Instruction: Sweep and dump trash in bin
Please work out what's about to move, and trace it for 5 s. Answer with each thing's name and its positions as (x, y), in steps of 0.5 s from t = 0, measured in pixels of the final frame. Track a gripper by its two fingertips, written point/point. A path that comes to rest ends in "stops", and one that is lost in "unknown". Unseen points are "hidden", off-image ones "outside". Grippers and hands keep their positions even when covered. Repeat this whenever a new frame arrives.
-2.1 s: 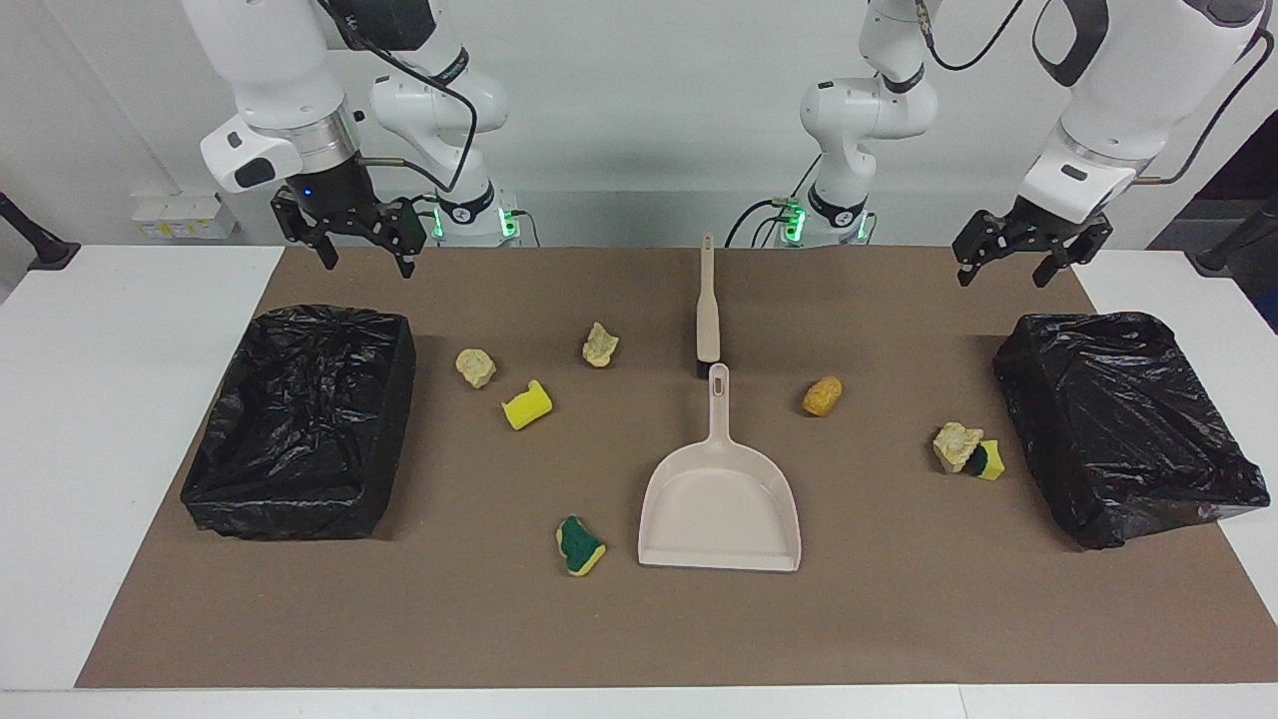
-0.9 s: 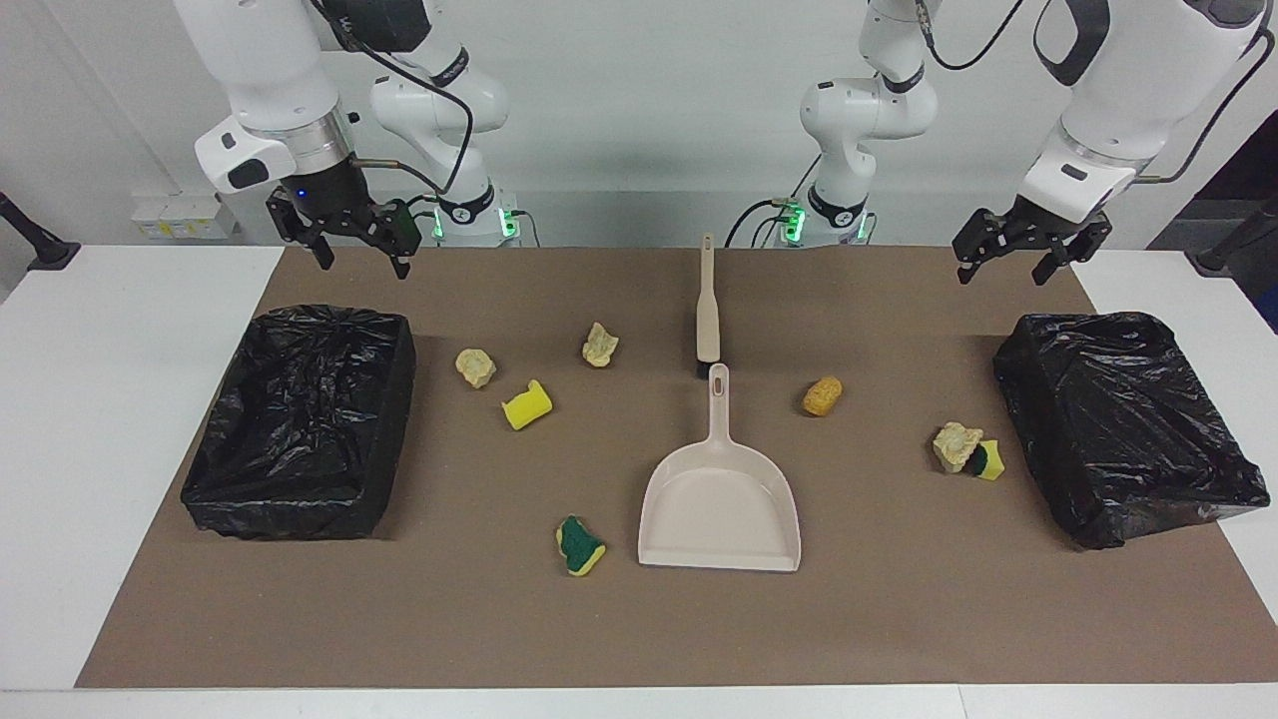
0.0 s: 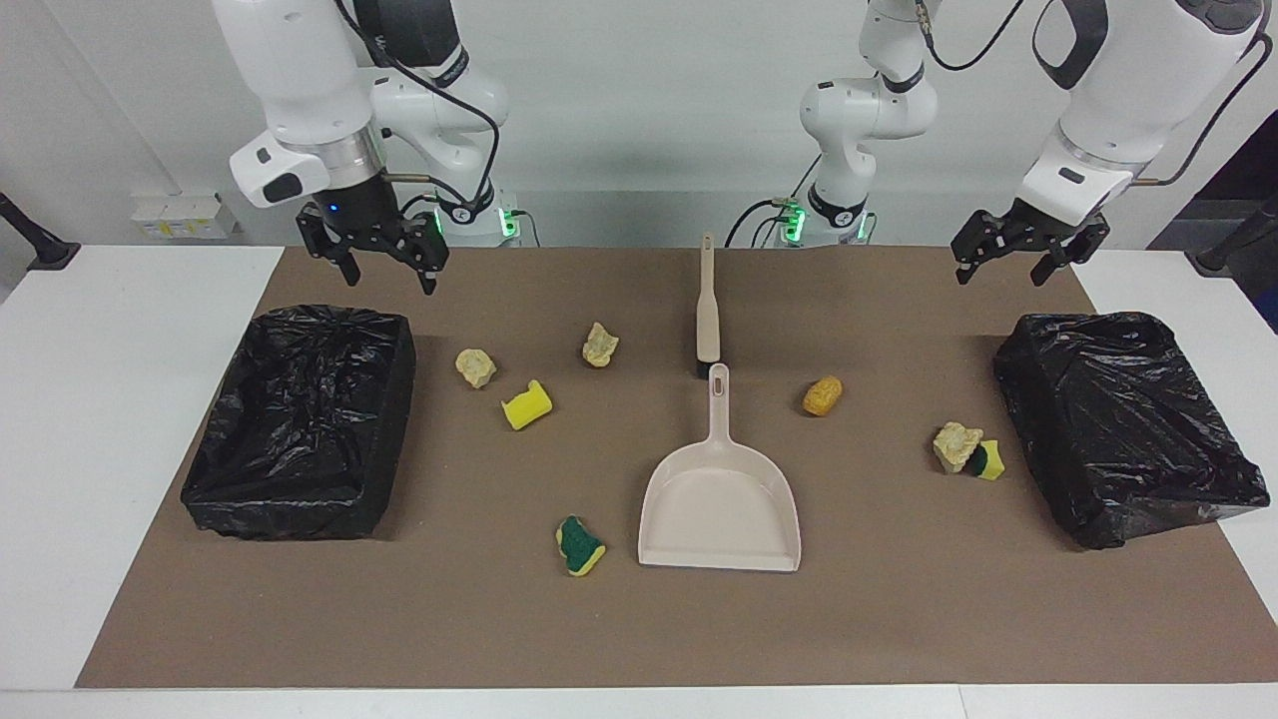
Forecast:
robot's left gripper: (965, 279)/(1034, 279) (959, 291)/(1027, 292) (959, 346)/(1024, 349) (951, 407)/(1013, 411) (900, 392)/(960, 400) (827, 347)/(880, 359) (776, 295)/(823, 311) (706, 272)/(752, 286) (684, 278)/(724, 290) (694, 280)/(718, 286) (698, 278)/(711, 281)
robot's right gripper: (360, 283)/(431, 291) (522, 379)/(587, 386) (632, 406)/(695, 413) (699, 394)/(754, 396) (698, 404)/(752, 406) (705, 407)/(739, 409) (707, 407)/(735, 409) (707, 407)/(734, 408) (711, 409)/(730, 410) (705, 408)/(724, 407) (664, 413)/(682, 406)

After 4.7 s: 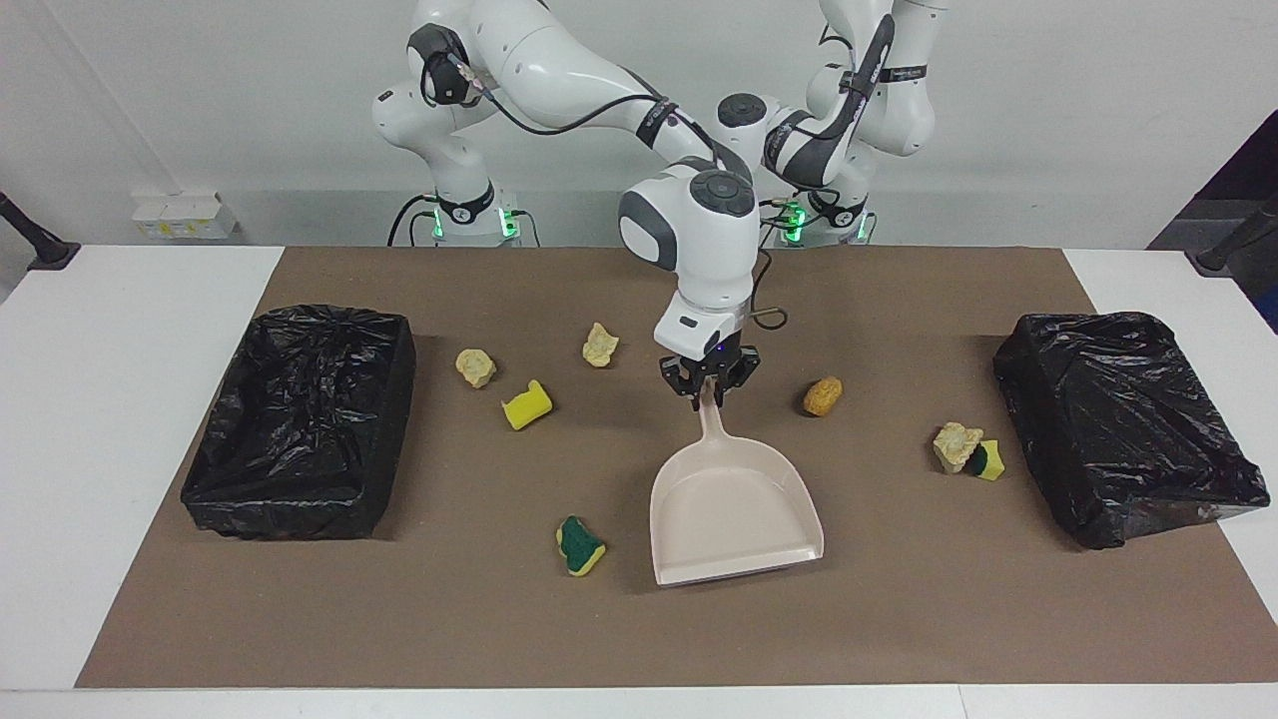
beige dustpan: (731, 501) (710, 498) (702, 476) (683, 434) (688, 398) (729, 391) (753, 391) stops
beige hand brush: hidden (705, 320) (731, 329) (800, 351) (964, 389) (1027, 429) (1019, 443) (964, 439) (933, 435) (861, 414) (808, 397)
large beige foam chunk: (955, 445) (955, 445) (955, 445) (955, 445) (955, 445) (955, 445) (953, 445) (915, 443) (886, 441) (805, 422) (743, 408)
yellow and green sponge piece: (984, 459) (984, 459) (984, 459) (984, 459) (984, 459) (984, 459) (983, 458) (944, 451) (914, 447) (835, 426) (777, 411)
robot's left gripper: (694, 278)/(715, 283) (701, 278)/(714, 281) (737, 287)/(751, 289) (825, 307)/(840, 307) (958, 339)/(974, 337) (990, 383)/(1007, 382) (998, 389)/(1014, 388) (947, 382)/(963, 382) (868, 373)/(883, 374) (781, 345)/(795, 347) (819, 346)/(833, 347)
robot's right gripper: (696, 407)/(715, 404) (633, 417)/(650, 407) (612, 407)/(621, 392) (594, 389)/(598, 373) (615, 371)/(617, 356) (661, 368)/(664, 353) (682, 370)/(685, 355) (684, 369)/(687, 355) (684, 369)/(687, 355) stops

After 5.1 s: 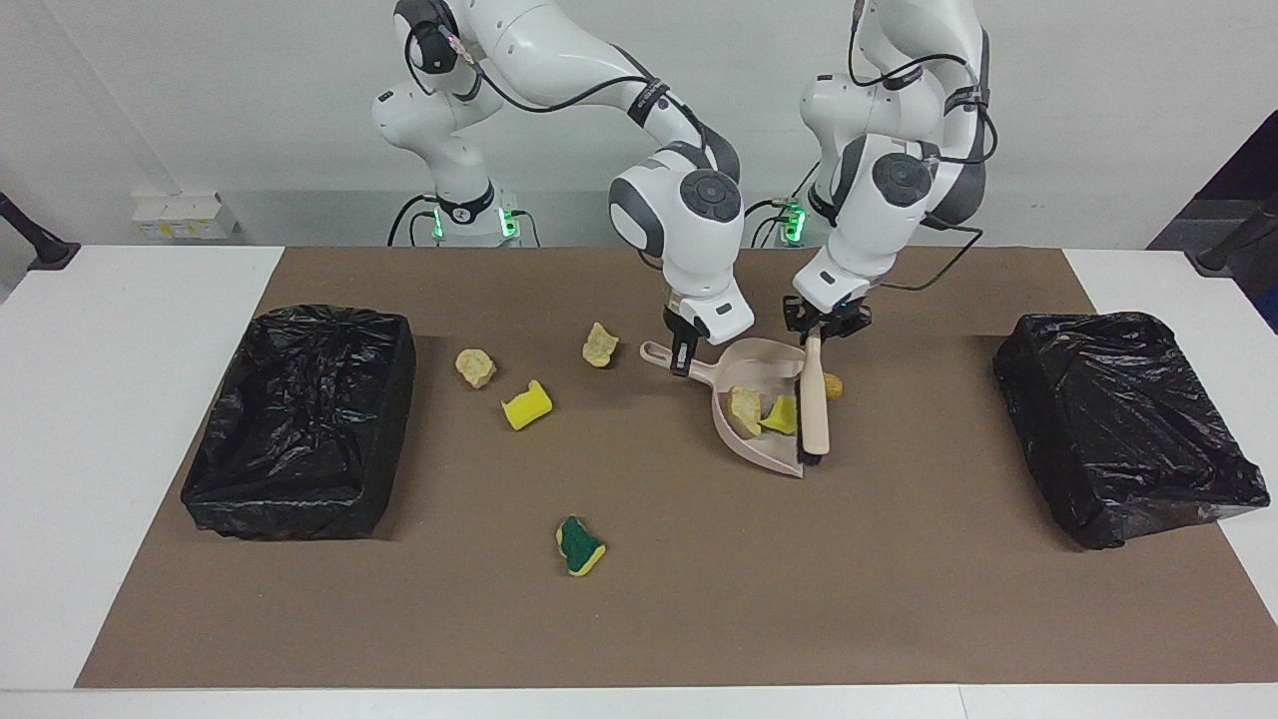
beige dustpan: (753, 397) (757, 399) (757, 401) (757, 401) (697, 400) (574, 390) (400, 381) (294, 372) (250, 384) (262, 395) (262, 389)
beige hand brush: (813, 397) (846, 386) (828, 377) (788, 371) (816, 377) (815, 364) (767, 319) (731, 310) stops
brown bread roll: (821, 385) (823, 385) (783, 381) (745, 379) (679, 376) (559, 368) (390, 361) (288, 348) (242, 356) (286, 371) (332, 384)
large beige foam chunk: (745, 409) (749, 412) (749, 415) (747, 415) (683, 417) (561, 408) (380, 403) (270, 388) (224, 396) (262, 412) (312, 428)
yellow and green sponge piece: (781, 413) (811, 427) (813, 438) (781, 438) (727, 429) (605, 414) (420, 405) (308, 396) (264, 410) (297, 430) (327, 453)
robot's left gripper: (837, 348)/(851, 349) (857, 333)/(871, 333) (801, 327)/(814, 328) (765, 318)/(779, 321) (796, 323)/(811, 326) (800, 308)/(814, 309) (750, 270)/(764, 271) (716, 268)/(729, 268) (712, 280)/(725, 281) (715, 287)/(750, 288) (794, 296)/(846, 300)
robot's right gripper: (675, 379)/(678, 364) (684, 385)/(686, 370) (683, 385)/(684, 370) (669, 392)/(670, 376) (614, 402)/(613, 385) (478, 402)/(478, 384) (298, 397)/(301, 380) (179, 371)/(187, 354) (129, 368)/(138, 350) (156, 370)/(165, 351) (155, 342)/(167, 324)

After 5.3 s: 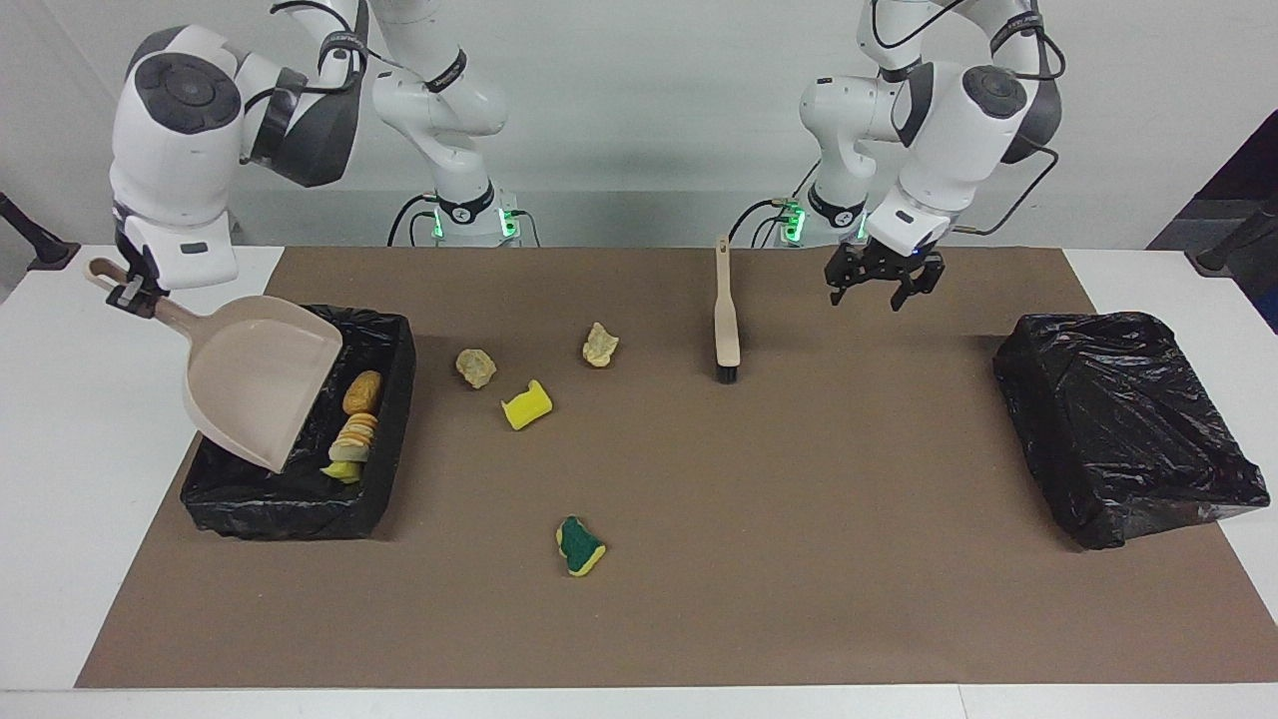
beige dustpan: (252, 372) (277, 366) (500, 439) (566, 469) (691, 514) (742, 513) (748, 506) stops
robot's left gripper: (855, 306)/(913, 310) (921, 303)/(987, 308) (924, 306)/(989, 311) (922, 307)/(988, 312) (920, 308)/(985, 313) (918, 309)/(982, 314) (918, 317)/(982, 323) (897, 366)/(960, 373) (790, 405)/(849, 412) (716, 404)/(766, 410) (729, 410)/(753, 413)
robot's right gripper: (143, 301)/(157, 283) (259, 326)/(273, 310) (431, 373)/(446, 359) (570, 397)/(589, 390) (677, 422)/(696, 421) (726, 416)/(744, 415) (727, 411)/(759, 411) (674, 398)/(724, 401) (513, 327)/(579, 339) (416, 299)/(482, 309) (376, 301)/(443, 309)

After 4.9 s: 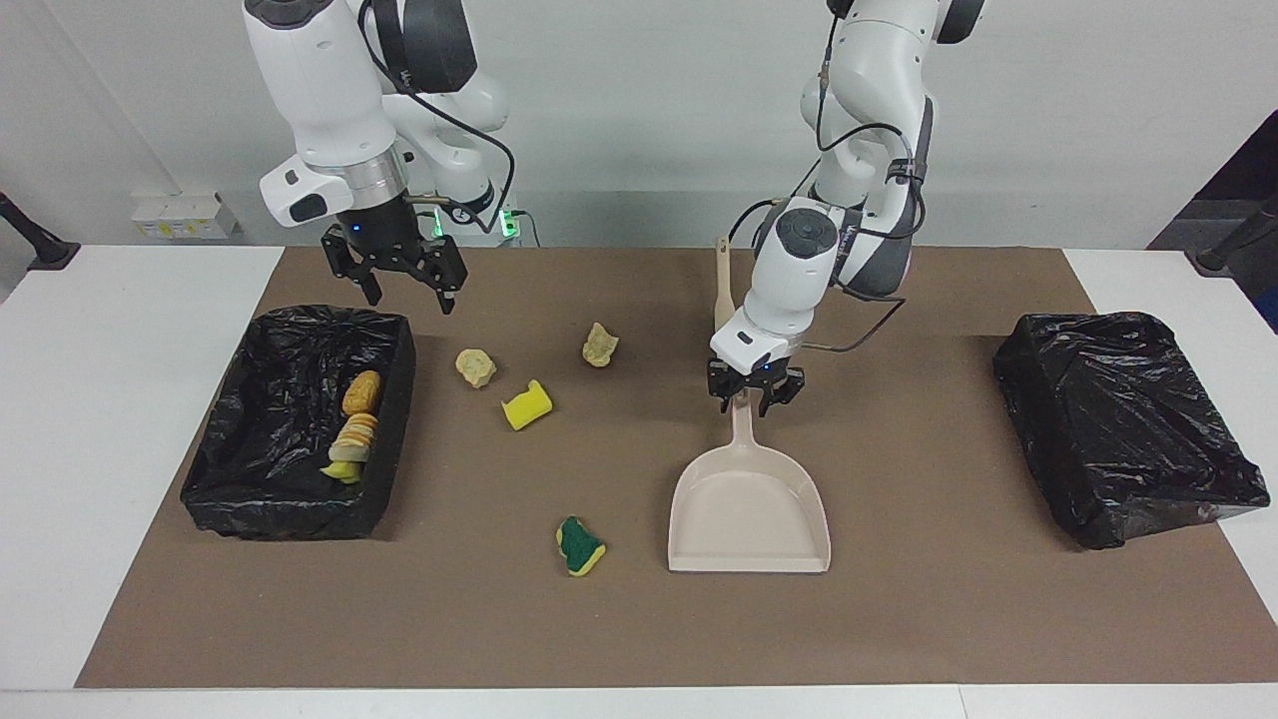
beige dustpan: (747, 503) (753, 507) (811, 517) (912, 527) (925, 509) (916, 482) (896, 461) (892, 459) (887, 457) (783, 412) (758, 393)
beige hand brush: (727, 318) (727, 318) (727, 318) (727, 318) (727, 318) (727, 318) (726, 318) (725, 320) (720, 319) (540, 320) (489, 333)
robot's left gripper: (724, 408)/(760, 412) (743, 413)/(761, 415) (842, 417)/(862, 421) (937, 428)/(957, 436) (992, 421)/(1007, 436) (984, 419)/(995, 436) (981, 417)/(991, 433) (978, 416)/(988, 433) (924, 402)/(932, 419) (860, 379)/(865, 395) (822, 344)/(829, 359)
robot's right gripper: (380, 301)/(447, 309) (375, 300)/(442, 309) (431, 282)/(498, 288) (631, 247)/(689, 252) (702, 257)/(752, 262) (696, 268)/(739, 270) (710, 268)/(739, 269) (720, 270)/(733, 271) (646, 254)/(660, 257) (541, 267)/(554, 271) (466, 282)/(480, 286)

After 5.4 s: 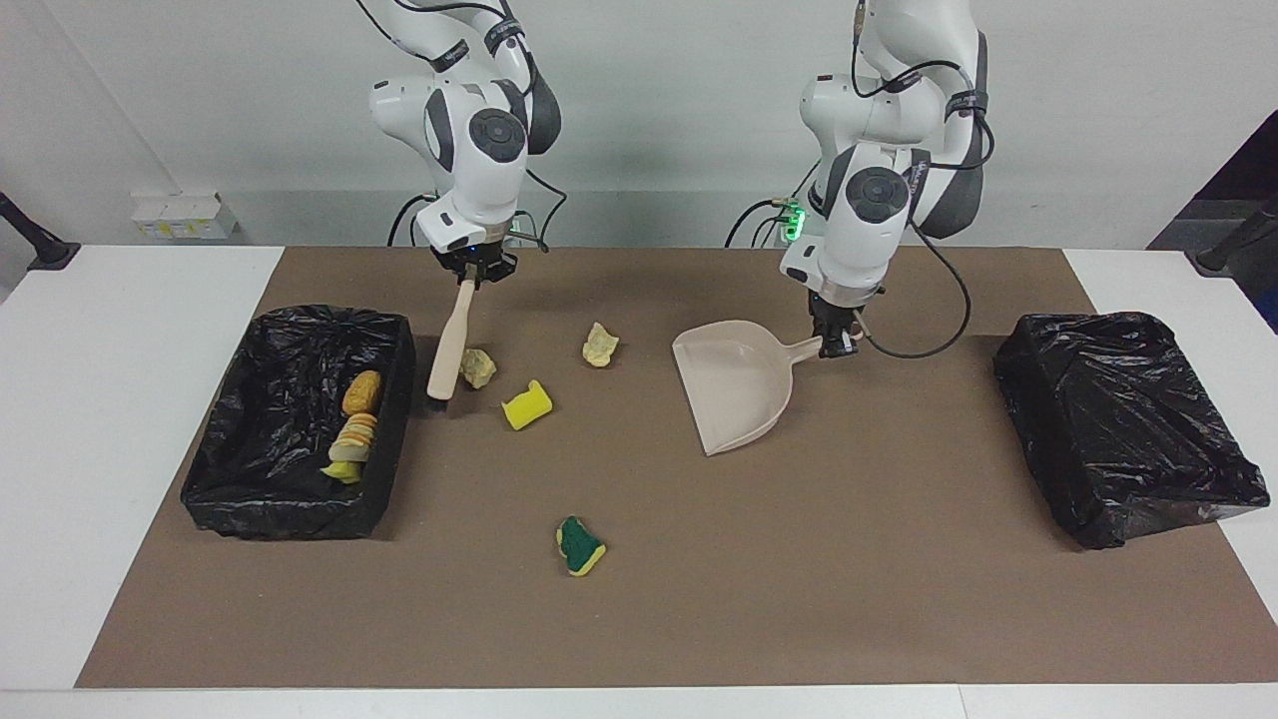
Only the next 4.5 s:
beige dustpan: (739, 379) (707, 354) (698, 350) (701, 363) (699, 354) (690, 345) (681, 340) (687, 348) (694, 351) (695, 358)
beige hand brush: (451, 344) (563, 359) (612, 358) (666, 329) (579, 378) (518, 435) (566, 515) (621, 427) (626, 408) (642, 341)
rounded beige foam chunk: (475, 367) (562, 367) (609, 367) (687, 352) (693, 342) (684, 333) (675, 326) (679, 336) (686, 339) (690, 343)
yellow sponge piece: (527, 405) (594, 398) (641, 397) (711, 392) (713, 382) (703, 371) (697, 364) (709, 370) (718, 373) (712, 380)
green-topped sponge piece: (579, 545) (579, 545) (579, 545) (579, 545) (579, 545) (580, 545) (597, 530) (647, 431) (651, 412) (670, 360)
robot's left gripper: (803, 326)/(810, 340) (779, 310)/(786, 323) (767, 308)/(775, 321) (774, 326)/(781, 339) (780, 322)/(785, 336) (756, 302)/(762, 315) (754, 298)/(761, 310) (757, 298)/(765, 310) (769, 308)/(778, 320) (765, 315)/(773, 328)
robot's right gripper: (470, 288)/(484, 290) (560, 300)/(574, 301) (649, 293)/(663, 293) (651, 266)/(665, 265) (554, 315)/(569, 313) (479, 422)/(496, 419) (530, 445)/(545, 440) (570, 367)/(582, 361) (609, 302)/(620, 296) (599, 269)/(611, 264)

